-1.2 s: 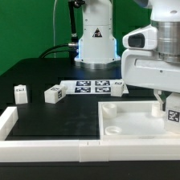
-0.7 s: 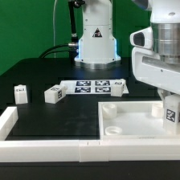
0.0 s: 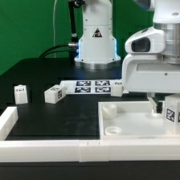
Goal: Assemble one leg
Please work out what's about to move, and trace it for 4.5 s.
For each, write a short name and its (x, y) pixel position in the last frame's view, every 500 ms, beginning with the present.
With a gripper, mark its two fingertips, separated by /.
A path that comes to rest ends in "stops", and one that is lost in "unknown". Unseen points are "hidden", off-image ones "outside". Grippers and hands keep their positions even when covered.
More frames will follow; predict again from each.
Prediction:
gripper: (162, 112)/outside (163, 117)/outside (170, 116)/outside (169, 114)/outside (169, 112)/outside (171, 111)/outside (164, 111)/outside (160, 118)/outside (166, 118)/outside (168, 117)/outside

